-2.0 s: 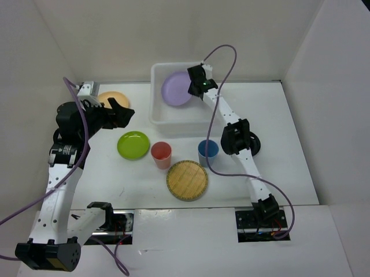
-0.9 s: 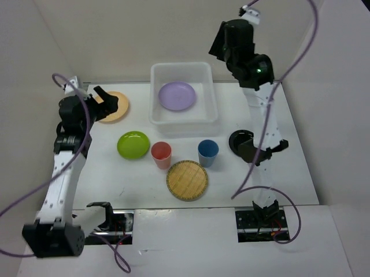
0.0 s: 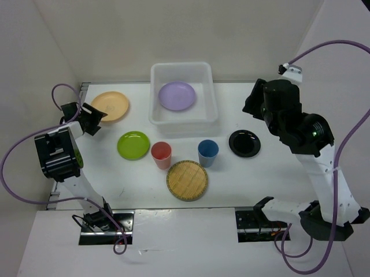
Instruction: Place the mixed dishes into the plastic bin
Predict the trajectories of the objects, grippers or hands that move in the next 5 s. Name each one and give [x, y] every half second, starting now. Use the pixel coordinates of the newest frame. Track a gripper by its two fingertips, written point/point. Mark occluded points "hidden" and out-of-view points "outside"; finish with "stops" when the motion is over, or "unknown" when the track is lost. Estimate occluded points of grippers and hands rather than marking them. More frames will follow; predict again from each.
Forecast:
light orange plate: [110, 107] [110, 107] [110, 107] [104, 97] [119, 73] [168, 70] [180, 80] [182, 89] [177, 94] stops
robot's left gripper: [99, 126]/[105, 114] [96, 121]/[99, 114] [96, 118]/[98, 115] [95, 117]/[95, 117] [101, 79]/[101, 79] [154, 75]/[154, 75] [166, 89]/[166, 89] [162, 90]/[167, 88] [160, 81]/[171, 78] [131, 50]/[150, 48] [127, 56]/[145, 56]
robot's right gripper: [246, 100]/[262, 104] [243, 103]/[259, 108] [242, 104]/[259, 109] [246, 111]/[263, 116] [240, 112]/[256, 117] [238, 113]/[254, 119] [237, 115]/[253, 120] [237, 118]/[253, 124] [231, 130]/[248, 136] [214, 150]/[227, 155] [205, 176]/[216, 183]

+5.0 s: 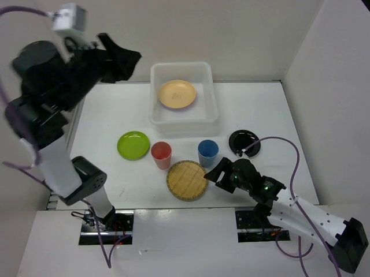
woven bamboo plate: [187, 180] [187, 180] [185, 180] [182, 179] [190, 181] [191, 188] [178, 167] [183, 109] [174, 90] [175, 83] [176, 81]
robot's left gripper: [121, 54]/[139, 54] [69, 46]/[86, 50] [64, 80]/[83, 79] [90, 121]/[107, 119] [104, 125]/[122, 123] [104, 120]/[122, 117] [101, 120]/[119, 116] [98, 121]/[117, 117] [92, 125]/[111, 121] [92, 126]/[111, 122] [93, 130]/[113, 126]
robot's right gripper: [205, 176]/[215, 183] [200, 182]/[210, 189] [198, 183]/[202, 186] [197, 181]/[198, 182] [207, 182]/[208, 183] [210, 187]/[210, 188] [197, 161]/[197, 162] [200, 102]/[201, 102] [190, 92]/[190, 92] [189, 87]/[190, 87] [190, 85]/[190, 85]

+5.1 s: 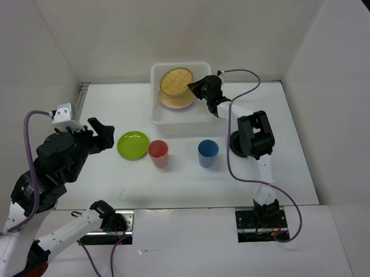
woven bamboo plate: [176, 81] [177, 90] [176, 88] [176, 92] stops
green plate: [133, 145] [133, 145] [133, 145] [133, 145] [133, 145] [133, 145] [133, 145] [133, 145] [134, 145] [138, 141] [131, 117]
robot's left gripper: [94, 130]/[113, 126] [93, 131]/[112, 127] [92, 131]/[112, 127] [93, 131]/[113, 128] [123, 142]/[142, 140] [121, 135]/[130, 128] [113, 152]/[118, 142] [112, 156]/[117, 146] [122, 154]/[127, 147] [128, 149]/[128, 149] [110, 137]/[110, 137]
robot's right gripper: [189, 85]/[189, 86] [187, 91]/[187, 92] [182, 83]/[187, 86] [183, 90]/[195, 97] [176, 65]/[195, 70] [208, 42]/[232, 51] [221, 59]/[247, 66] [251, 81]/[274, 90] [237, 83]/[259, 89] [240, 82]/[263, 88] [241, 81]/[264, 87]

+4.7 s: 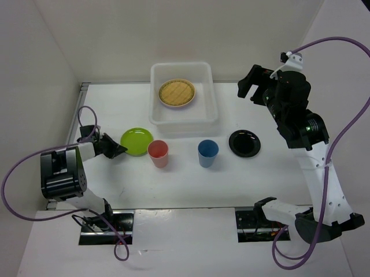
green plate: [136, 141] [128, 101] [155, 86] [178, 84] [178, 87] [175, 91] stops
black plate: [245, 143] [245, 143] [245, 143] [245, 143] [245, 143] [245, 143] [243, 142] [242, 139] [247, 124] [235, 90] [197, 87]
robot's left gripper: [125, 149]/[125, 149] [105, 115]/[105, 115] [150, 91]/[150, 91] [167, 90]/[167, 90] [166, 89]/[171, 86] [166, 93]/[175, 87] [164, 52]/[175, 47] [119, 26]/[133, 24] [105, 44]/[123, 41] [95, 55]/[114, 53] [105, 119]/[121, 118]
robot's right gripper: [241, 82]/[263, 87] [242, 82]/[265, 87] [247, 107]/[265, 117] [249, 119]/[265, 130] [252, 128]/[265, 141] [250, 143]/[259, 158] [249, 151]/[254, 161] [250, 148]/[250, 150] [254, 142]/[254, 142] [248, 101]/[248, 101] [196, 100]/[196, 100]

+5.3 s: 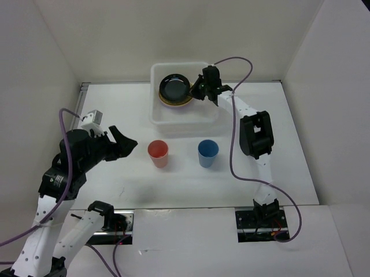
red cup: [158, 153] [158, 153] [158, 153] [158, 147] [162, 108] [166, 98] [167, 106] [166, 112] stops
blue cup: [208, 153] [208, 153] [208, 153] [208, 153] [208, 153] [208, 153] [208, 153] [208, 153] [208, 153] [208, 146] [201, 124]
robot's left gripper: [122, 145]/[136, 142] [132, 151]/[144, 148] [139, 154]/[152, 153] [149, 150]/[149, 150] [152, 99]/[152, 99] [153, 100]/[153, 100] [159, 104]/[159, 104] [156, 112]/[162, 113] [154, 107]/[167, 109] [155, 74]/[170, 76] [144, 62]/[162, 64]
robot's right gripper: [186, 94]/[186, 94] [180, 89]/[180, 89] [181, 95]/[186, 98] [182, 79]/[197, 85] [210, 39]/[232, 49] [232, 76]/[256, 85] [221, 138]/[240, 144] [209, 143]/[227, 148] [209, 149]/[221, 152] [220, 149]/[220, 149] [215, 104]/[215, 104]

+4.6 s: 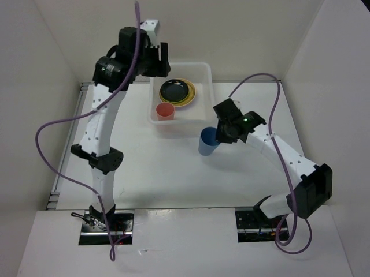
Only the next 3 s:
blue cup: [209, 141] [198, 120] [191, 107] [194, 111] [196, 112] stops
robot's left gripper: [152, 67]/[168, 69] [144, 68]/[162, 70] [135, 84]/[152, 86] [134, 82]/[153, 84] [135, 83]/[154, 85] [114, 85]/[136, 88] unknown
robot's right gripper: [220, 140]/[220, 140] [209, 100]/[209, 100] [201, 103]/[201, 103] [203, 111]/[203, 111] [197, 106]/[212, 107] [225, 82]/[247, 88] unknown

